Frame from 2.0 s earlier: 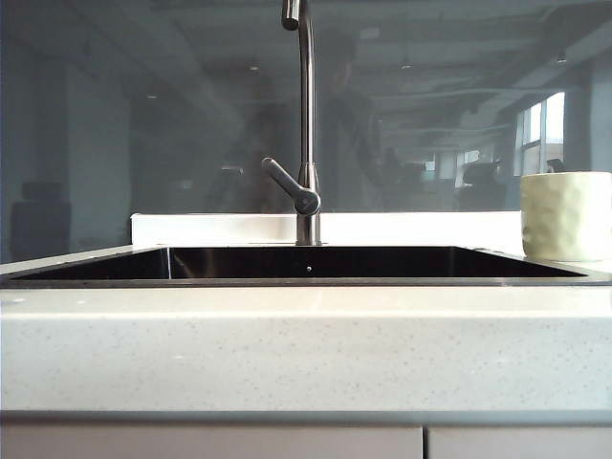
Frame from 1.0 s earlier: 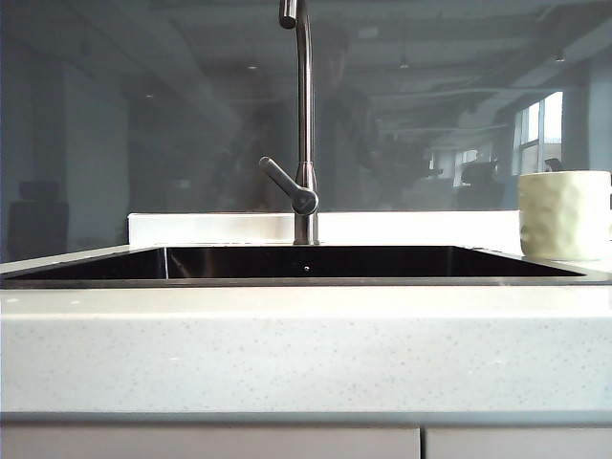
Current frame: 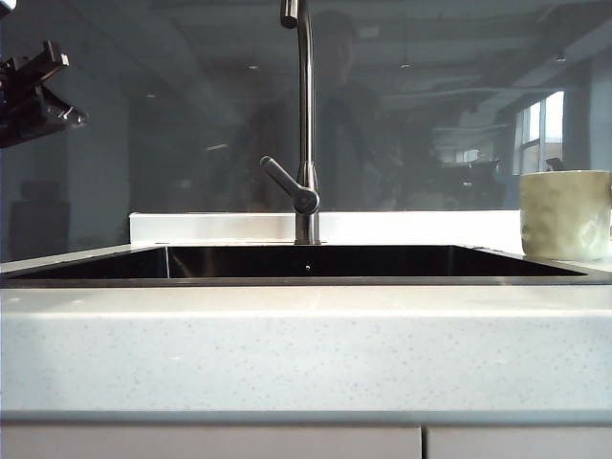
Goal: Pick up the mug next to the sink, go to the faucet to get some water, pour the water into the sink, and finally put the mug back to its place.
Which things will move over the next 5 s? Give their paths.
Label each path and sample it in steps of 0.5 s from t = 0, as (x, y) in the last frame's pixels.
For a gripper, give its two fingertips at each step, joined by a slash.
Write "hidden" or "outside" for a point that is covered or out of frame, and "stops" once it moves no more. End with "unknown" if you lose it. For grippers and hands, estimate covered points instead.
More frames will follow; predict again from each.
pale yellow mug: (569, 216) (570, 216) (571, 215) (569, 213) (495, 156) (408, 107) (307, 73) (294, 57) stops
robot's left gripper: (81, 121)/(82, 120) (80, 120)/(82, 119) (80, 119)/(82, 119) (80, 119)/(82, 119) (80, 119)/(82, 118) (145, 165)/(146, 165) (204, 194)/(205, 194) (238, 194)/(258, 175) (265, 175)/(282, 157) (274, 169)/(285, 150) (276, 165)/(283, 144)
robot's right gripper: outside (607, 220)/outside outside outside (604, 159)/(610, 159) (421, 102)/(425, 104) (344, 74)/(349, 75) (336, 62)/(341, 64) stops

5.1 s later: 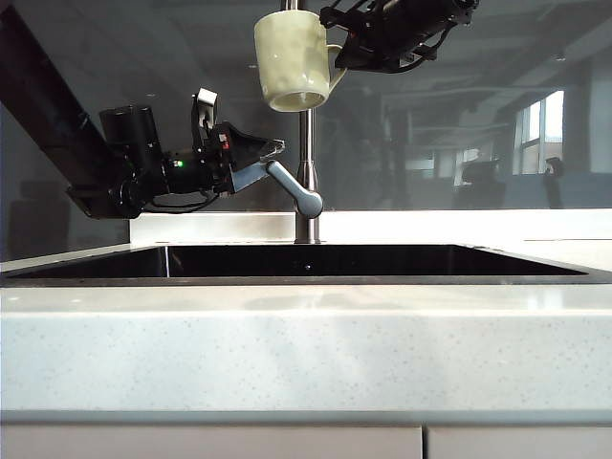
pale yellow mug: (295, 61) (295, 64) (295, 65) (295, 67) (295, 69) (310, 73) (357, 93) (386, 111) (401, 116) (398, 105) (411, 88)
robot's left gripper: (276, 165)/(283, 144) (274, 162)/(286, 149) (254, 167)/(272, 155) (248, 174)/(270, 165) (235, 169)/(264, 162) (255, 173)/(272, 163) (240, 181)/(253, 169) (220, 188)/(226, 169) stops
robot's right gripper: (337, 64)/(341, 66) (337, 66)/(342, 68) (336, 66)/(341, 68) (337, 68)/(342, 69) (337, 68)/(342, 69) (352, 72)/(357, 73) (390, 68)/(394, 67) (389, 71)/(392, 68) (381, 71)/(382, 65) (361, 61)/(360, 55) (374, 40)/(373, 34)

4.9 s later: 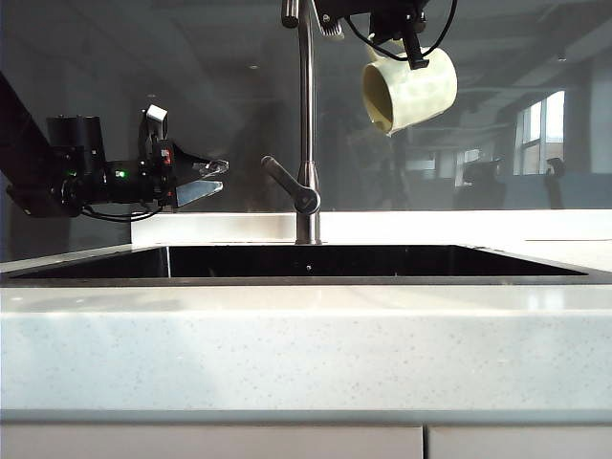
pale yellow mug: (409, 88) (414, 90) (516, 133) (563, 183) (560, 206) (554, 213) stops
robot's left gripper: (220, 186)/(225, 167) (220, 185)/(225, 164) (227, 185)/(231, 163) (233, 184)/(238, 162) (233, 184)/(237, 162) (232, 184)/(237, 162) (233, 184)/(237, 162) (233, 184)/(237, 162) (232, 148)/(232, 146) (213, 27)/(213, 25) outside
robot's right gripper: (373, 43)/(372, 37) (422, 48)/(427, 45) (561, 129)/(567, 129) outside (609, 199)/outside (603, 206)/(609, 207) (594, 204)/outside (588, 202)/(608, 206) outside outside outside

